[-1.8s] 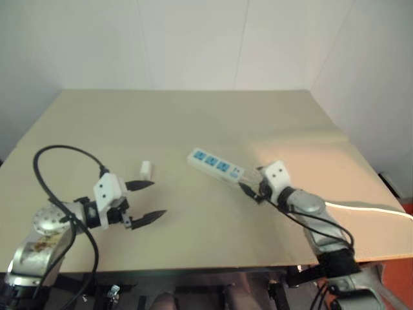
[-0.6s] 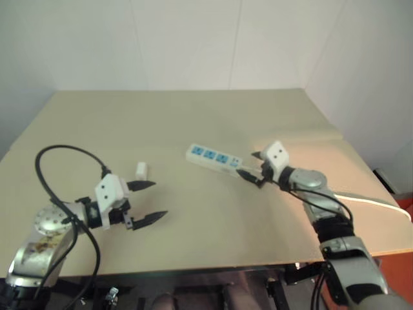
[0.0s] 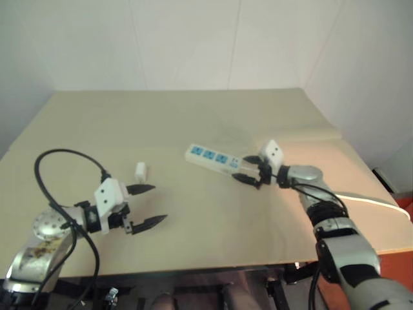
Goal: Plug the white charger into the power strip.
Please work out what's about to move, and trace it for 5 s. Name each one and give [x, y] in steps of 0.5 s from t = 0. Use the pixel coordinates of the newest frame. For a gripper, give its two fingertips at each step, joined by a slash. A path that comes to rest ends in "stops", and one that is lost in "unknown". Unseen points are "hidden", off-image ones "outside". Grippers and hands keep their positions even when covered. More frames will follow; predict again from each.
white power strip with blue sockets: [214, 160] [212, 160] [210, 174] [199, 194] [200, 195] [200, 195] [200, 195] [200, 195] [200, 195] [200, 195] [197, 199]
left gripper: [156, 187]/[168, 215] [156, 187]/[168, 216] [155, 189]/[168, 217] [158, 187]/[170, 216] [159, 188]/[170, 217] [159, 190]/[170, 219] [160, 189]/[171, 218] [160, 189]/[172, 218] [161, 190]/[172, 219] [161, 190]/[171, 220] [154, 180]/[164, 208]
right gripper: [242, 158]/[231, 175] [252, 164]/[243, 173] [245, 189]/[242, 193] [239, 192]/[234, 207] [234, 187]/[225, 207] [225, 188]/[213, 210] [221, 187]/[209, 207] [221, 186]/[209, 206] [221, 186]/[210, 207] [223, 188]/[211, 208] [221, 191]/[211, 213]

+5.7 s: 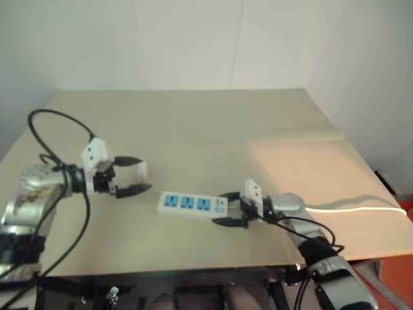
white charger: [143, 172] [140, 172] [140, 172] [140, 172] [140, 172] [140, 172] [140, 172] [140, 172] [137, 170] [113, 160] [107, 181]
left gripper: [143, 161]/[152, 185] [134, 127]/[166, 135] [120, 147]/[158, 147] [116, 156]/[153, 155] [116, 162]/[151, 161] [116, 162]/[148, 160] [121, 167]/[147, 165] [130, 172]/[147, 170] [130, 172]/[142, 170] [108, 160]/[116, 164] [105, 177]/[104, 186]

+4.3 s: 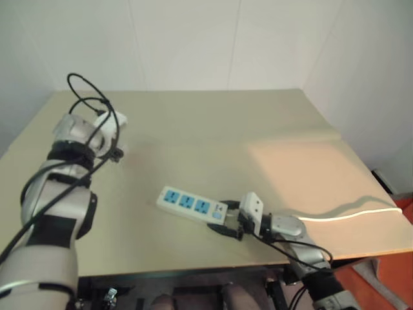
white charger: [115, 152] [109, 172] [110, 193] [117, 207] [118, 211] [117, 212] [117, 212] [119, 212] [118, 213] [132, 202] [166, 177]
left gripper: [109, 154]/[120, 155] [106, 170]/[109, 177] [109, 188]/[106, 198] [116, 200]/[112, 217] [121, 196]/[115, 223] [123, 191]/[114, 216] [124, 195]/[117, 221] [125, 202]/[119, 229] [126, 206]/[122, 226] [141, 197]/[139, 210] [176, 170]/[175, 182]

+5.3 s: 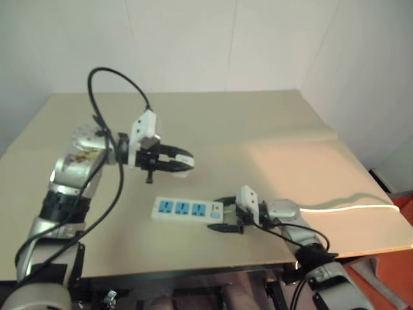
white power strip with blue sockets: [188, 211] [187, 215] [187, 215] [187, 216] [187, 216] [186, 216] [185, 217] [184, 218] [184, 219] [187, 218] [189, 217]
white charger: [183, 165] [192, 182] [196, 194] [200, 208] [201, 211] [200, 211] [198, 213] [196, 214] [195, 215] [198, 215] [200, 214]
left gripper: [194, 157]/[194, 168] [201, 170]/[203, 182] [205, 183]/[207, 195] [209, 198]/[210, 210] [209, 201]/[210, 213] [209, 202]/[209, 214] [207, 204]/[207, 216] [205, 206]/[205, 218] [190, 208]/[193, 227] [173, 205]/[176, 228] [157, 202]/[159, 230]
right gripper: [214, 201]/[207, 226] [212, 201]/[208, 228] [212, 202]/[208, 228] [212, 202]/[207, 229] [212, 202]/[207, 229] [211, 203]/[207, 229] [211, 204]/[206, 230] [210, 205]/[206, 231] [213, 205]/[209, 231] [233, 202]/[230, 229] [254, 199]/[251, 226]

